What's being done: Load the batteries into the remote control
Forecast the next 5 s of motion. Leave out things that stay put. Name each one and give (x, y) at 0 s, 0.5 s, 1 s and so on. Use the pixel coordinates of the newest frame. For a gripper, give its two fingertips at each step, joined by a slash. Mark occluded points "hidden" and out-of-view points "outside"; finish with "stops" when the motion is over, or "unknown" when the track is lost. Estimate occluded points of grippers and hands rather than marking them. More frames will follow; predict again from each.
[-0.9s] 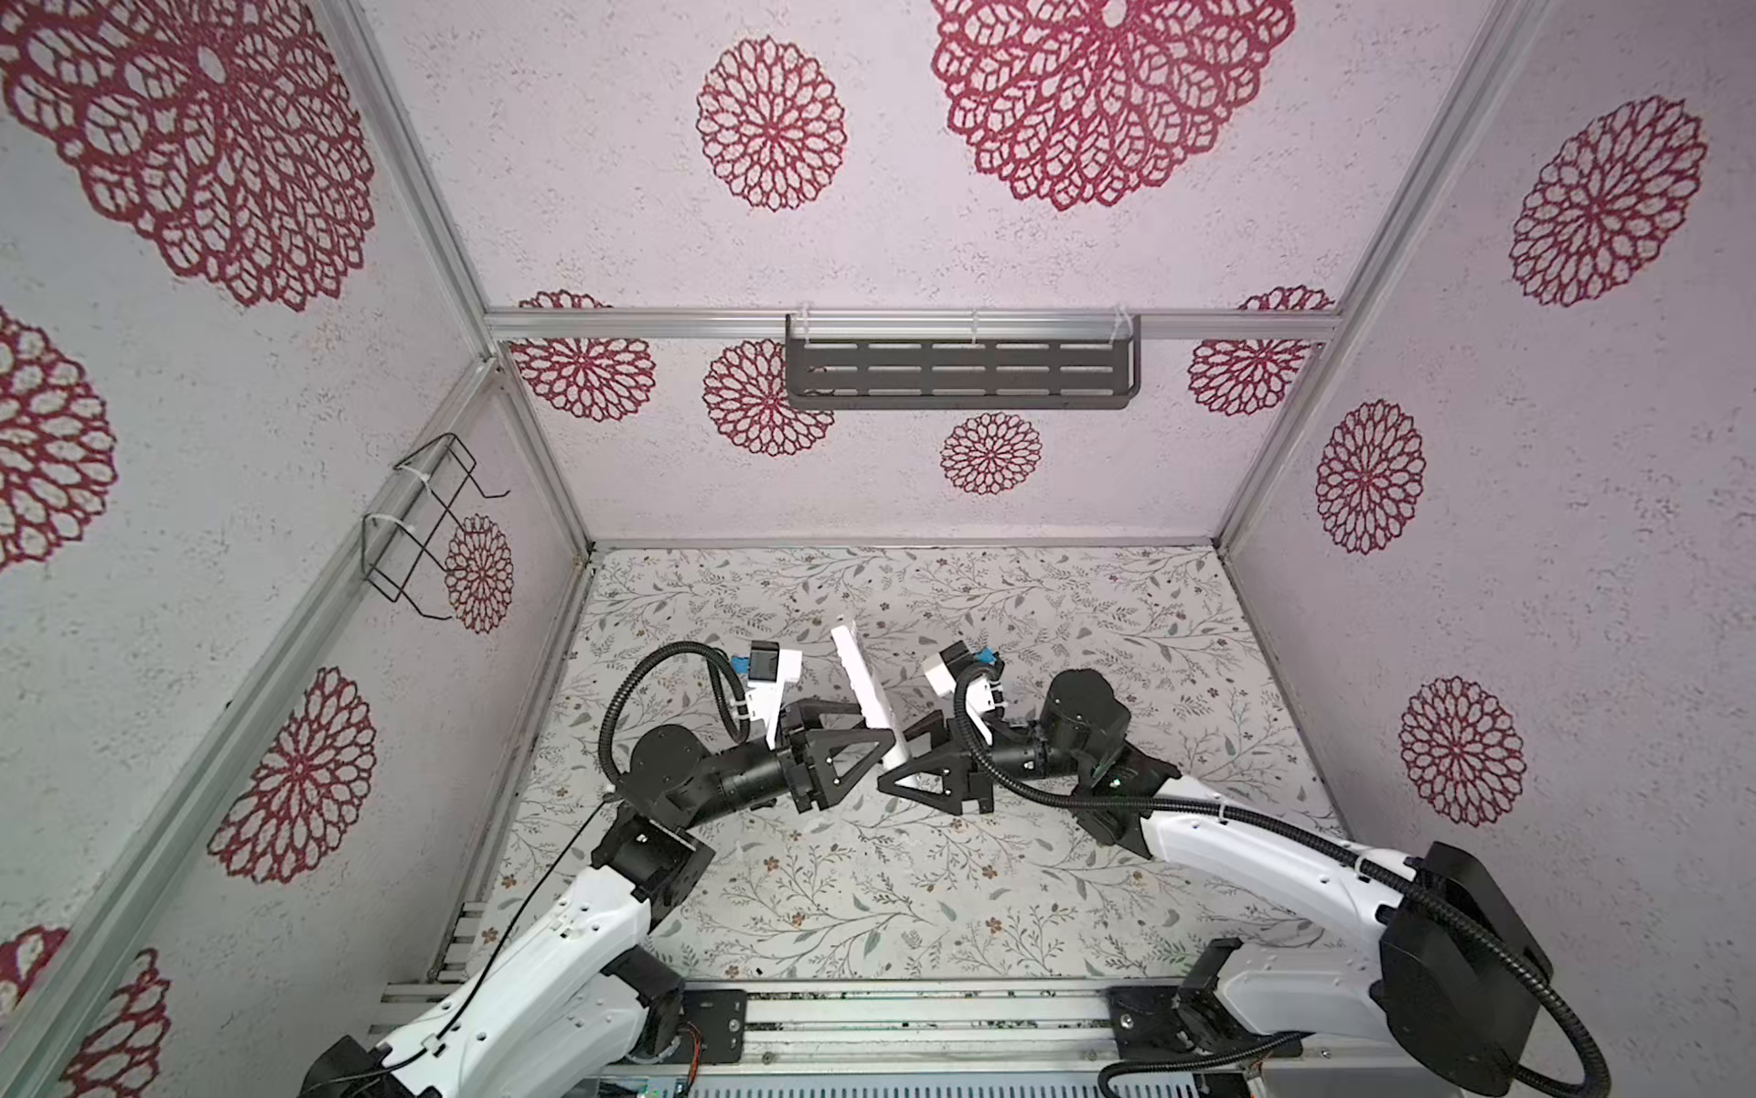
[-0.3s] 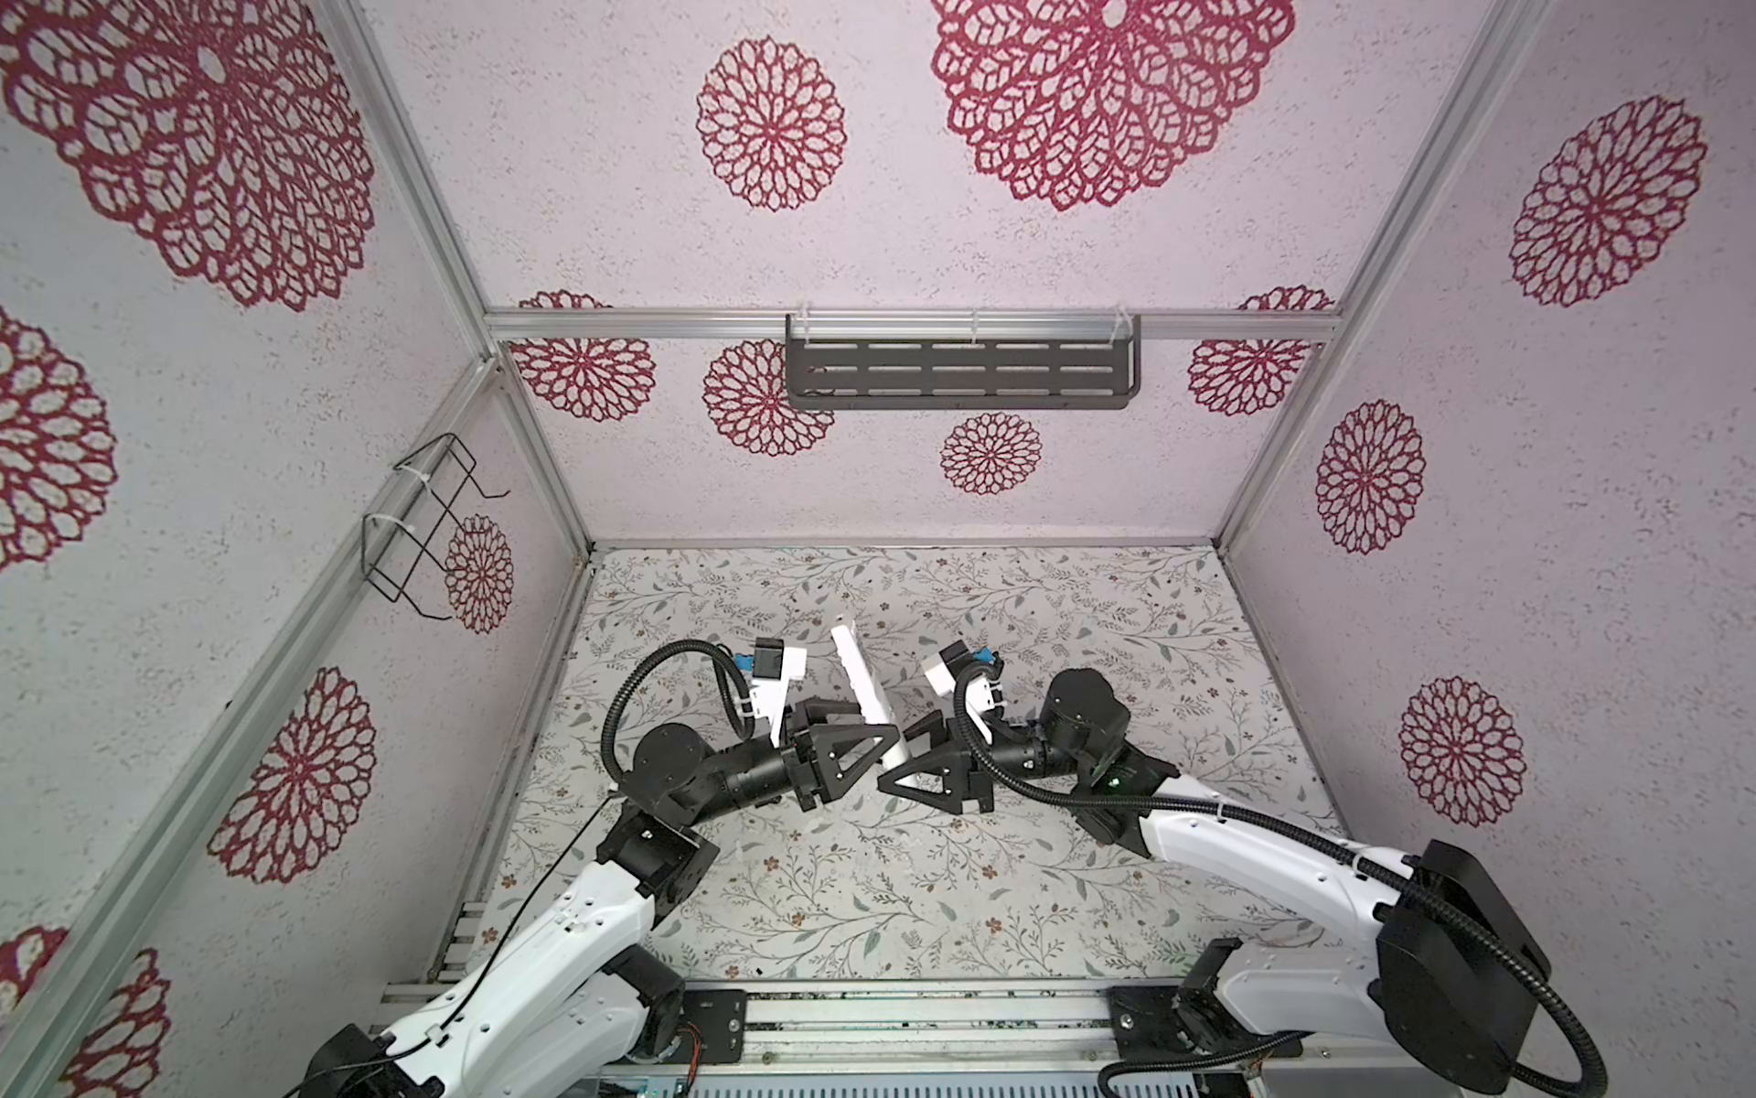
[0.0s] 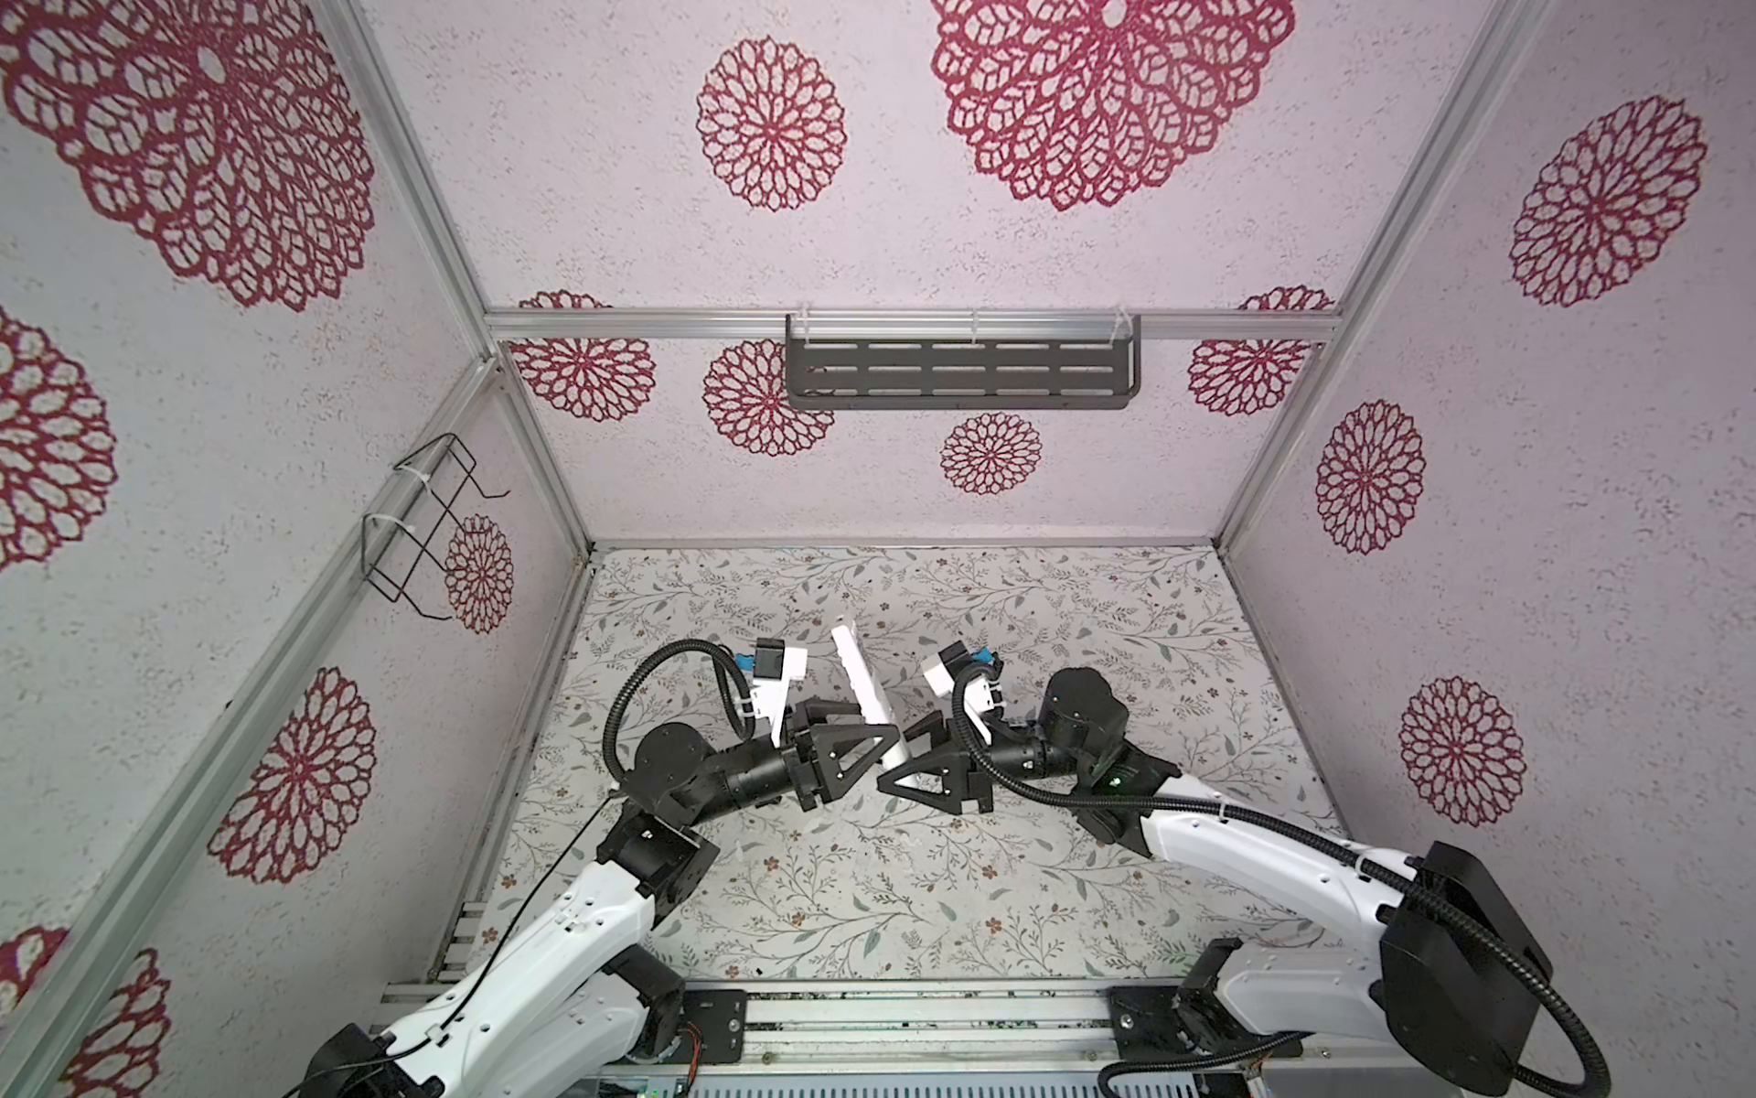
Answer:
white remote control: (870, 697) (865, 695) (834, 708) (808, 750) (810, 792) (816, 801) stops
robot's left gripper: (887, 712)/(896, 730) (878, 704)/(891, 716) (827, 717)/(854, 717) (793, 775)/(827, 768) (793, 807)/(828, 800) (800, 816)/(835, 812) (806, 819)/(841, 815) (808, 817)/(842, 813) (807, 817)/(842, 813) (798, 815)/(853, 808) (775, 774)/(845, 762)
robot's right gripper: (878, 783)/(874, 758) (879, 789)/(884, 748) (902, 777)/(927, 730) (924, 756)/(966, 715) (930, 760)/(976, 722) (933, 761)/(979, 724) (934, 759)/(981, 723) (935, 758)/(982, 722) (935, 759)/(981, 723) (939, 759)/(986, 724) (978, 730)/(1042, 700)

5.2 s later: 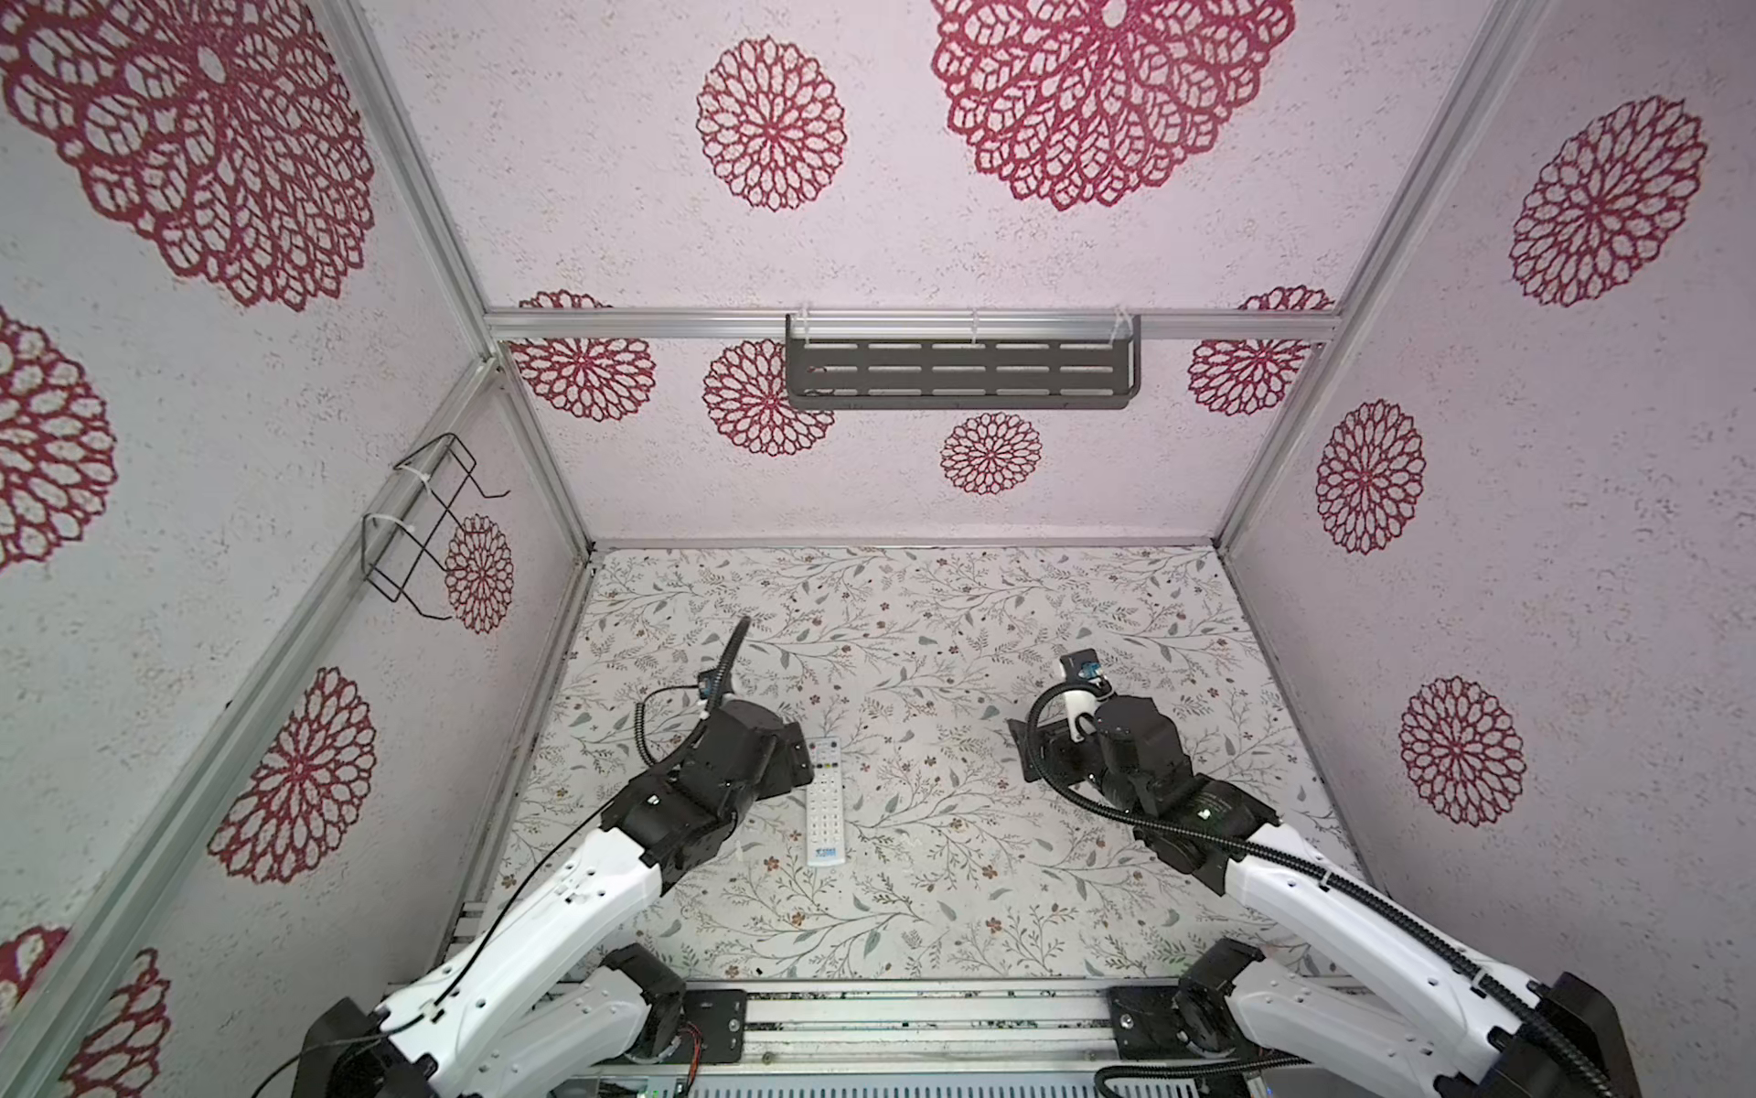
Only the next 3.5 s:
robot's left gripper: (727, 757)/(798, 737) (611, 753)/(680, 711) (591, 734)/(662, 698) (583, 712)/(649, 681) (566, 696)/(632, 661) stops
robot's right gripper: (1014, 724)/(1082, 703) (1103, 715)/(1177, 724) (1128, 709)/(1203, 719) (1130, 694)/(1205, 703) (1139, 693)/(1213, 704) stops

